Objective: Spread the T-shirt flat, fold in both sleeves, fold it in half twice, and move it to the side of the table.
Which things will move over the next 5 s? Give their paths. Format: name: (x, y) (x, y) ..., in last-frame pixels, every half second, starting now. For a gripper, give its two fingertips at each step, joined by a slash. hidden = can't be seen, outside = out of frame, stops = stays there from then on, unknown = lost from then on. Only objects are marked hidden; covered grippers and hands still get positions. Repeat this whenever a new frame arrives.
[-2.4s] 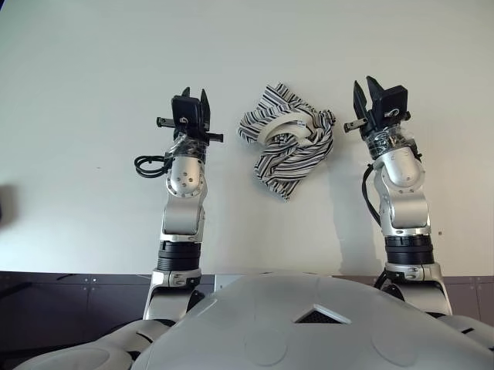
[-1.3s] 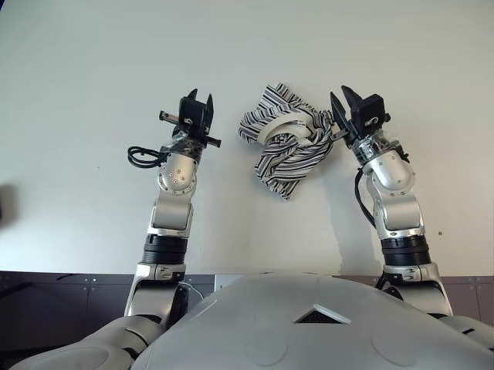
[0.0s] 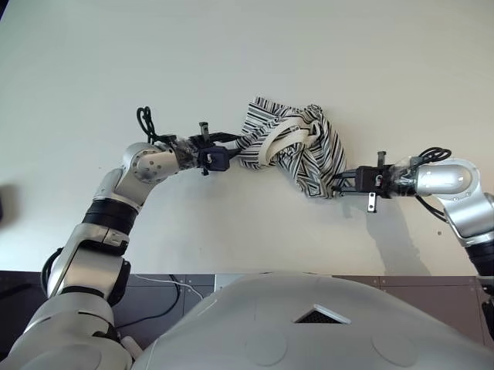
striped T-shirt: (296, 144) (310, 143) (310, 143) (310, 143) (310, 143) (313, 143) (306, 142) stops
left gripper: (244, 136)/(242, 150) (232, 151)/(232, 163) (263, 178)/(263, 190) (263, 159)/(261, 170) (265, 152)/(263, 156) (239, 136)/(237, 141) (228, 105)/(228, 111) (225, 90)/(226, 97) (231, 97)/(231, 104) (233, 99)/(233, 105) (234, 101)/(234, 107)
right gripper: (333, 188)/(333, 177) (366, 155)/(367, 145) (354, 160)/(355, 153) (350, 161)/(351, 154) (345, 167)/(346, 156) (366, 136)/(370, 125) (369, 149)/(373, 136) (354, 155)/(358, 143) (322, 169)/(327, 157) (321, 165)/(326, 154) (324, 162)/(328, 153)

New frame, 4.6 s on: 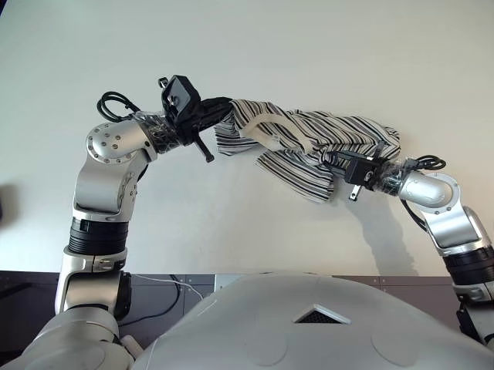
striped T-shirt: (303, 143) (303, 143) (304, 131) (302, 70) (291, 8) (298, 6) (296, 33) (292, 86) (293, 136) (294, 163) (294, 176)
left gripper: (233, 99)/(233, 106) (234, 101)/(234, 107) (226, 81)/(227, 86) (194, 0)/(198, 4) outside outside outside (193, 50)/(197, 53) (224, 176)/(225, 181) (230, 248)/(228, 253) (225, 224)/(222, 247)
right gripper: (322, 163)/(327, 152) (324, 162)/(328, 154) (343, 130)/(346, 122) (416, 15)/(419, 9) outside outside outside (423, 84)/(420, 73) (393, 170)/(391, 162) (381, 214)/(381, 209) (396, 211)/(394, 196)

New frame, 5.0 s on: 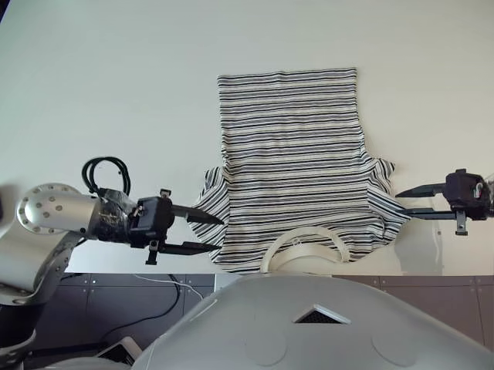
striped T-shirt: (294, 176) (294, 175) (286, 160) (279, 145) stops
left gripper: (225, 224)/(222, 247) (255, 141)/(259, 160) (242, 117)/(248, 137) (230, 93)/(238, 113) (244, 108)/(250, 128) (257, 135)/(262, 155) (258, 157)/(260, 176) (244, 141)/(253, 159) (174, 157)/(190, 163) (169, 171)/(182, 172) (171, 167)/(176, 167)
right gripper: (396, 211)/(394, 196) (344, 143)/(349, 129) (355, 150)/(359, 137) (366, 158)/(370, 144) (376, 165)/(379, 152) (365, 170)/(369, 156) (368, 167)/(370, 153) (381, 153)/(387, 140) (430, 129)/(444, 123) (438, 127)/(453, 120) (431, 128)/(447, 122)

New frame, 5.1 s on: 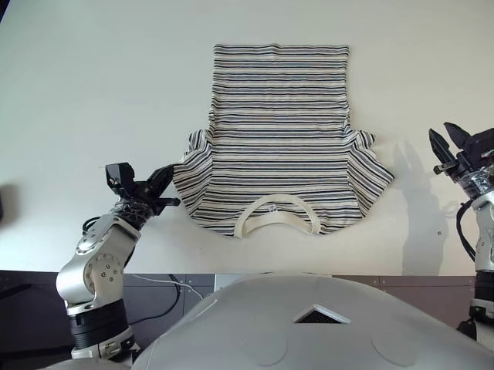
left gripper: (171, 165)/(174, 166) (208, 157)/(211, 159) (241, 159)/(245, 164) (236, 158)/(242, 166) (222, 156)/(229, 163) (224, 158)/(230, 165) (225, 159)/(231, 166) (227, 161)/(233, 168) (230, 160)/(237, 167) (224, 175)/(229, 185) (210, 203)/(212, 217)
right gripper: (429, 129)/(445, 123) (426, 129)/(441, 123) (416, 126)/(430, 120) (406, 148)/(418, 144) (388, 174)/(398, 173) (378, 173)/(387, 171) (379, 163)/(385, 161) (369, 160)/(372, 157) (334, 177)/(337, 174) (348, 187)/(353, 182) (385, 193)/(394, 184)

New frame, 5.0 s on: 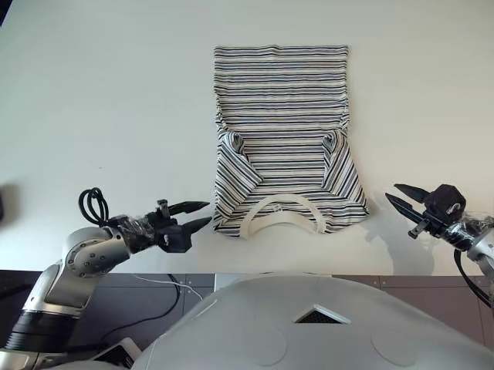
striped T-shirt: (284, 140) (284, 140) (284, 140) (284, 141) (284, 141) (284, 142) (285, 144) (287, 146) (290, 145) (296, 130) (295, 117)
left gripper: (210, 203)/(212, 217) (220, 203)/(217, 220) (230, 210)/(227, 224) (229, 214)/(226, 226) (227, 219)/(225, 228) (226, 223)/(224, 229) (223, 222)/(221, 228) (221, 220)/(218, 226) (219, 198)/(217, 205) (222, 100)/(222, 107) (225, 59)/(226, 66)
right gripper: (385, 193)/(394, 184) (378, 190)/(389, 180) (373, 187)/(383, 177) (374, 196)/(383, 185) (376, 206)/(383, 194) (372, 216)/(379, 200) (367, 215)/(371, 200) (369, 210)/(369, 200) (374, 192)/(372, 185) (394, 124)/(393, 112) (375, 85)/(380, 73)

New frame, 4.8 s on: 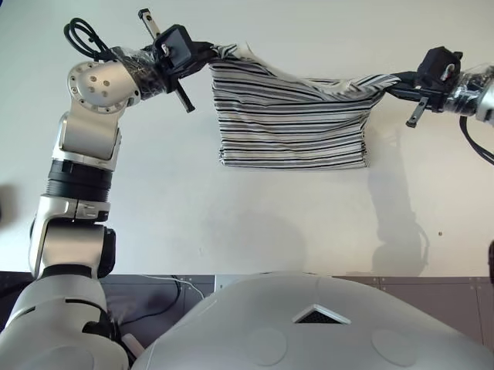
striped T-shirt: (294, 116) (296, 118) (296, 116) (296, 123) (295, 154) (297, 154) (294, 145) (291, 141) (288, 142) stops
left gripper: (217, 47)/(218, 53) (236, 78)/(239, 84) (217, 11)/(239, 39) (267, 116)/(269, 145) (231, 106)/(227, 132) (230, 70)/(233, 103) (248, 93)/(249, 122) (258, 113)/(258, 141) (259, 131)/(260, 161) (260, 149)/(261, 180) (233, 176)/(230, 197)
right gripper: (384, 87)/(386, 76) (363, 82)/(370, 69) (364, 54)/(389, 31) (343, 125)/(344, 96) (325, 175)/(316, 147) (303, 114)/(305, 77) (315, 107)/(321, 74) (326, 119)/(333, 89) (335, 160)/(339, 131) (343, 201)/(345, 173) (331, 211)/(331, 186)

